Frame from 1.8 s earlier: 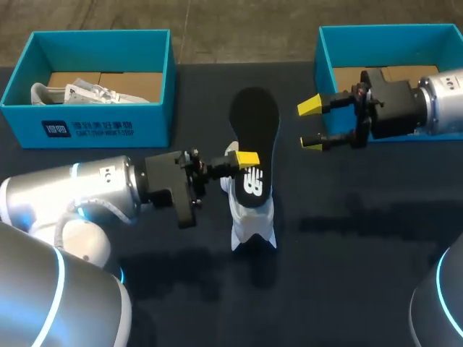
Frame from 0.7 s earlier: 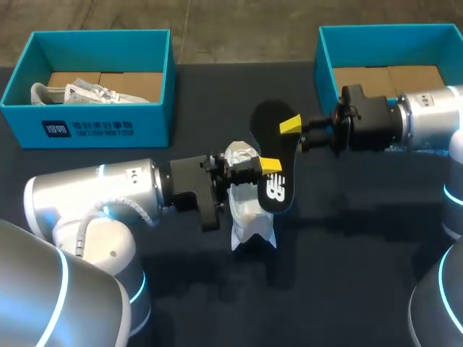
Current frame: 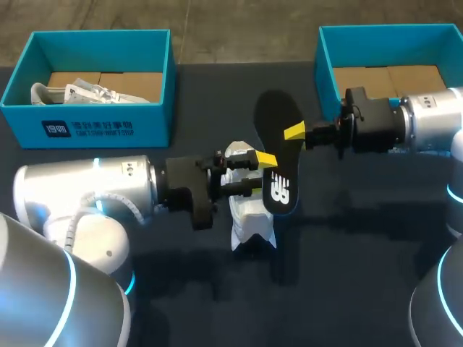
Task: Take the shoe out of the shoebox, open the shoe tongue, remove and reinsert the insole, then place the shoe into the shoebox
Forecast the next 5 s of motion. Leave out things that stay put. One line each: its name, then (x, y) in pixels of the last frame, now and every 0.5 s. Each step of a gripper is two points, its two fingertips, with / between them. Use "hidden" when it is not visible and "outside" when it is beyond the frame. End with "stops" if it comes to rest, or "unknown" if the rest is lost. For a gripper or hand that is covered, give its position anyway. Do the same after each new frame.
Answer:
black insole with white logo: (279, 150) (281, 155) (276, 160) (270, 163) (271, 158) (271, 159) (270, 158) (268, 158) (269, 158) (275, 158) (283, 155)
robot's left gripper: (276, 163)/(271, 180) (260, 140)/(243, 174) (250, 120)/(224, 154) (261, 102)/(223, 131) (271, 103)/(225, 122) (276, 106)/(228, 121) (283, 110)/(234, 118) (291, 116)/(242, 124) (291, 116)/(241, 124) (291, 116)/(242, 124) (290, 108)/(243, 119)
robot's right gripper: (284, 137)/(284, 138) (287, 142)/(287, 144) (281, 147)/(281, 148) (274, 151)/(275, 152) (275, 145)/(275, 146) (274, 146)/(275, 148) (274, 145)/(274, 147) (272, 144)/(272, 145) (272, 146)/(272, 147) (278, 146)/(278, 148) (284, 145)/(284, 146)

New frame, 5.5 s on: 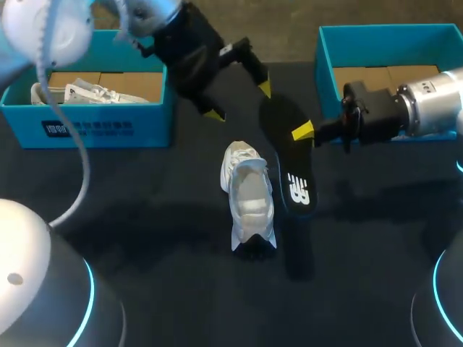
black insole with white logo: (290, 153) (287, 143) (281, 136) (276, 133) (270, 136) (267, 136) (266, 138) (263, 141) (259, 145) (255, 151) (251, 161)
robot's left gripper: (267, 94)/(226, 116) (253, 88)/(223, 118) (248, 85)/(231, 119) (253, 95)/(242, 129) (265, 96)/(261, 127) (269, 107)/(268, 119) (271, 114)/(271, 116) (272, 113)/(271, 116) (268, 122)/(268, 125) (265, 130)/(264, 133) (259, 143)/(259, 146)
robot's right gripper: (293, 138)/(293, 140) (291, 129)/(291, 130) (286, 122)/(286, 123) (281, 119)/(281, 121) (273, 123)/(273, 124) (272, 122)/(272, 123) (271, 122)/(271, 124) (278, 118)/(281, 134) (295, 117)/(309, 128) (296, 118)/(313, 128) (298, 142)/(312, 133)

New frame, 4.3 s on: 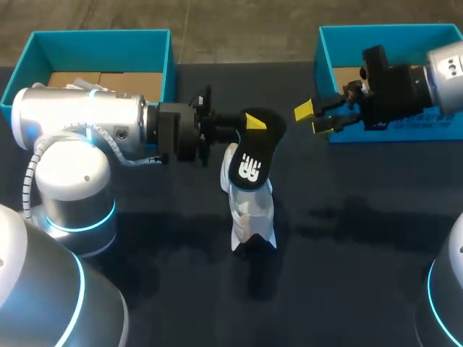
black insole with white logo: (257, 147) (253, 157) (250, 164) (250, 166) (247, 165) (239, 164) (231, 164) (232, 169) (236, 174) (241, 179) (240, 189)
robot's left gripper: (265, 128)/(265, 131) (261, 138)/(261, 141) (258, 145)/(258, 148) (258, 145)/(258, 148) (258, 145)/(258, 148) (257, 150)/(257, 153) (244, 153)/(244, 156) (247, 167)/(247, 170) (251, 169)/(251, 172) (258, 172)/(258, 175) (256, 185)/(256, 188)
robot's right gripper: (296, 117)/(313, 128) (296, 132)/(311, 132) (302, 140)/(315, 129) (301, 140)/(314, 129) (302, 140)/(314, 129) (309, 150)/(322, 130) (304, 167)/(317, 143) (307, 176)/(320, 146) (306, 193)/(320, 161) (306, 205)/(314, 168) (302, 216)/(308, 180)

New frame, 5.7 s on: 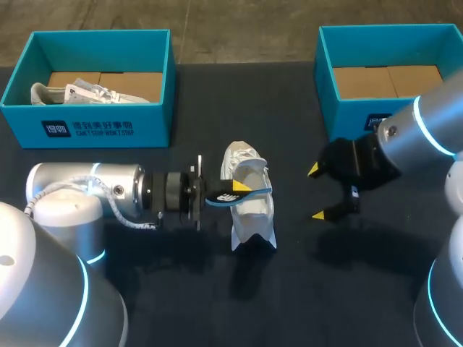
black insole with white logo: (237, 197) (239, 202) (241, 205) (245, 205) (248, 205) (248, 205) (249, 205) (250, 199) (250, 198) (250, 194) (251, 189)
robot's right gripper: (317, 216)/(313, 179) (301, 209)/(296, 172) (297, 208)/(292, 171) stops

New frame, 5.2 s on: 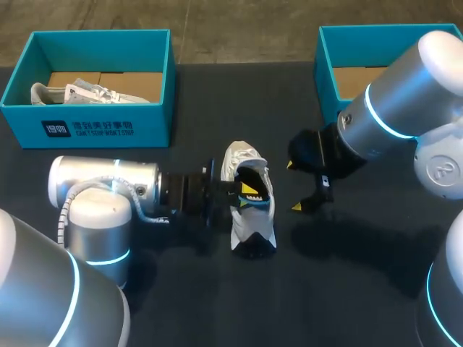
robot's left gripper: (256, 194)/(256, 196) (254, 192)/(254, 201) (252, 199)/(251, 201) (258, 191)/(256, 203) (249, 201)/(249, 204) (252, 199)/(251, 201) (248, 198)/(247, 206) (249, 201)/(249, 203) (252, 194)/(250, 204) (246, 201)/(246, 204) (252, 205)/(251, 207)

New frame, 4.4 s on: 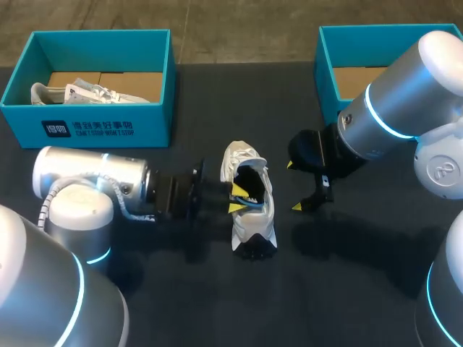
robot's left gripper: (247, 196)/(246, 204) (251, 207)/(250, 209) (251, 191)/(245, 213) (245, 205)/(245, 206) (245, 191)/(241, 206) (229, 194)/(228, 196) (214, 192)/(213, 192) (213, 190)/(213, 190) (212, 193)/(211, 193) (217, 191)/(217, 191) (234, 191)/(233, 191)
robot's right gripper: (297, 207)/(293, 171) (297, 207)/(293, 171) (297, 207)/(293, 171) (297, 207)/(293, 171) (297, 207)/(293, 171) (297, 207)/(293, 171) (297, 207)/(293, 171) (297, 207)/(293, 171) (297, 207)/(293, 171) (317, 197)/(313, 161) (341, 178)/(335, 141)

